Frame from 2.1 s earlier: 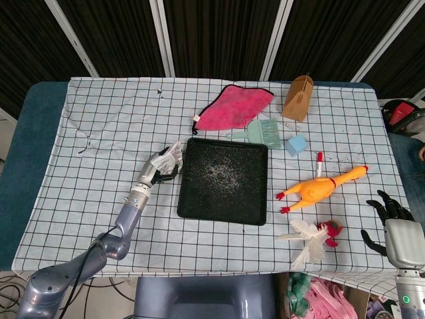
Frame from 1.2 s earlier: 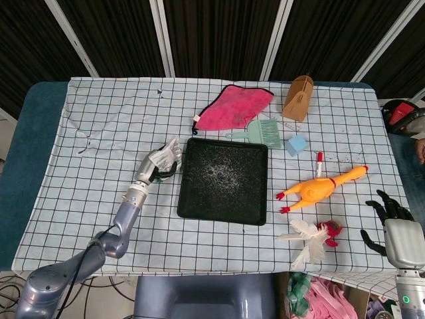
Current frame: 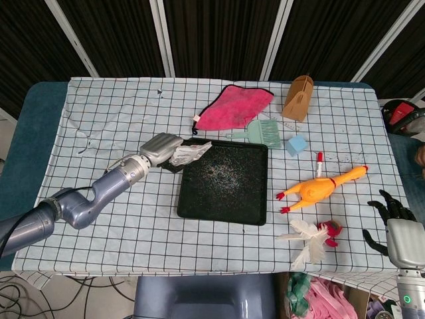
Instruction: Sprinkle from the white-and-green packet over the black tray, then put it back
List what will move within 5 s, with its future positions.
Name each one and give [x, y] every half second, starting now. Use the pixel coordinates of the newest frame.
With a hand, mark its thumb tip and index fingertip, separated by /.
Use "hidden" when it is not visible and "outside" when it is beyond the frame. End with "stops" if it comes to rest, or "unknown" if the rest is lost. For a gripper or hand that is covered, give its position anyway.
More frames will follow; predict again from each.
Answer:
white-and-green packet: [186, 154] [199, 156] [202, 158] [201, 158] [198, 160] [199, 162] [197, 163] [196, 164] [198, 165] stops
left robot hand: [185, 165]/[191, 142] [192, 166]/[199, 147] [193, 167]/[204, 148] [192, 167]/[203, 148] [189, 169]/[201, 150] [188, 172]/[201, 152] [187, 173]/[200, 153] [186, 174]/[198, 154] [186, 175]/[199, 155] [185, 177]/[197, 157] [186, 178]/[198, 159]

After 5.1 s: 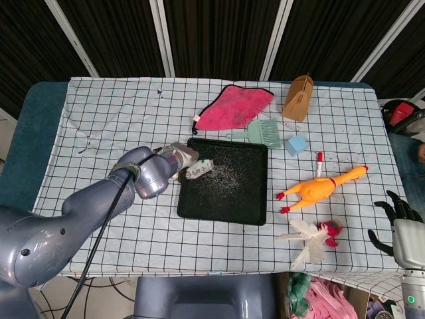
white-and-green packet: [197, 168] [199, 165] [202, 151] [180, 140] [166, 141] [162, 147] [166, 154] [168, 156] [169, 156] stops
left robot hand: [186, 178]/[198, 159] [188, 176]/[200, 155] [192, 161]/[204, 141] [182, 149]/[184, 129] [174, 148]/[170, 129] [172, 152]/[165, 135] [175, 159]/[169, 142] [177, 161]/[171, 145] [178, 162]/[173, 143] [178, 166]/[177, 140] [174, 169]/[176, 137]

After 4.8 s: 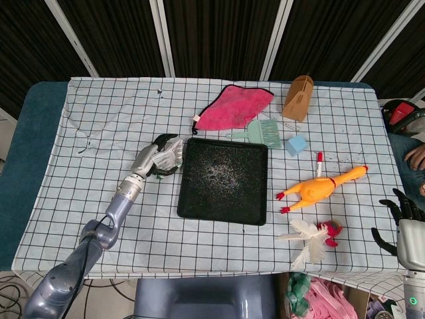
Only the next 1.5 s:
left robot hand: [177, 167]/[178, 136] [170, 173]/[173, 140] [168, 182]/[174, 146] [144, 183]/[153, 148]

